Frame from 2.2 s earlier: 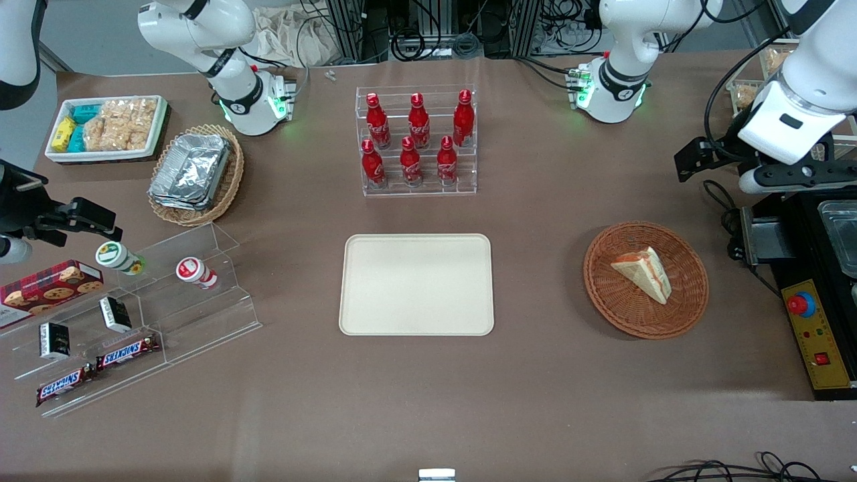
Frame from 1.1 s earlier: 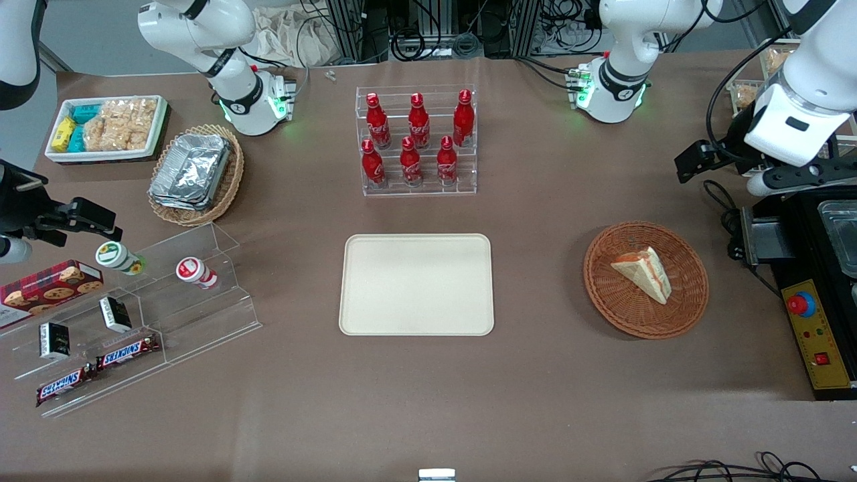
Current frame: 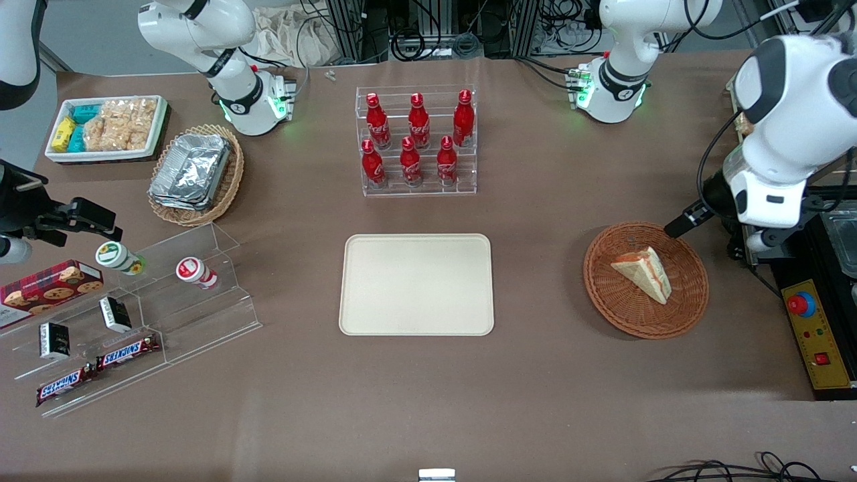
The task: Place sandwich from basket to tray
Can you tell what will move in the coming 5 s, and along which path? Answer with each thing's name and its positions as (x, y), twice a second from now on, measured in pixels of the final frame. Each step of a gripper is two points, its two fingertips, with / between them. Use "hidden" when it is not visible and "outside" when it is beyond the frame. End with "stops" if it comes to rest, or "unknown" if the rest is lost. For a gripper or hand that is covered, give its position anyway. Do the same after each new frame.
triangular sandwich: (644, 273) (644, 273) (644, 273) (644, 273) (644, 273) (644, 273) (646, 273) (657, 263) (663, 245) (635, 243) (571, 249)
gripper: (674, 240)/(706, 215) (658, 266)/(683, 240) (643, 277)/(667, 251) (637, 277)/(659, 250) (637, 279)/(658, 253) (634, 279)/(651, 258) (638, 274)/(644, 267) (652, 262)/(656, 257) (673, 232)/(679, 229) (627, 231)/(635, 230) (567, 231)/(575, 231)

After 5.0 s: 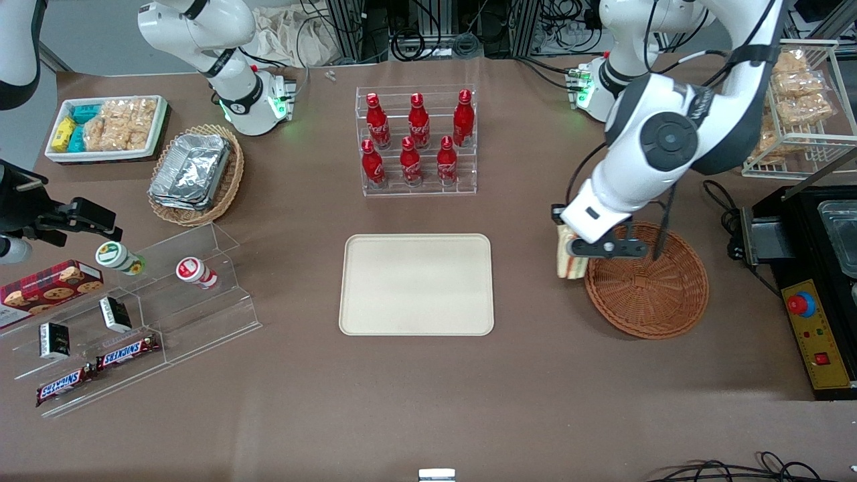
triangular sandwich: (572, 249) (523, 258) (495, 262) (480, 275) (474, 287) stops
gripper: (569, 231)/(576, 231) (518, 241)/(525, 241) (490, 244)/(497, 245) (475, 260)/(482, 261) (470, 277)/(476, 277) (462, 277)/(485, 277) (456, 282)/(492, 281) (507, 275)/(551, 268) (574, 252)/(623, 247) (633, 221)/(687, 219) (686, 179)/(743, 176)

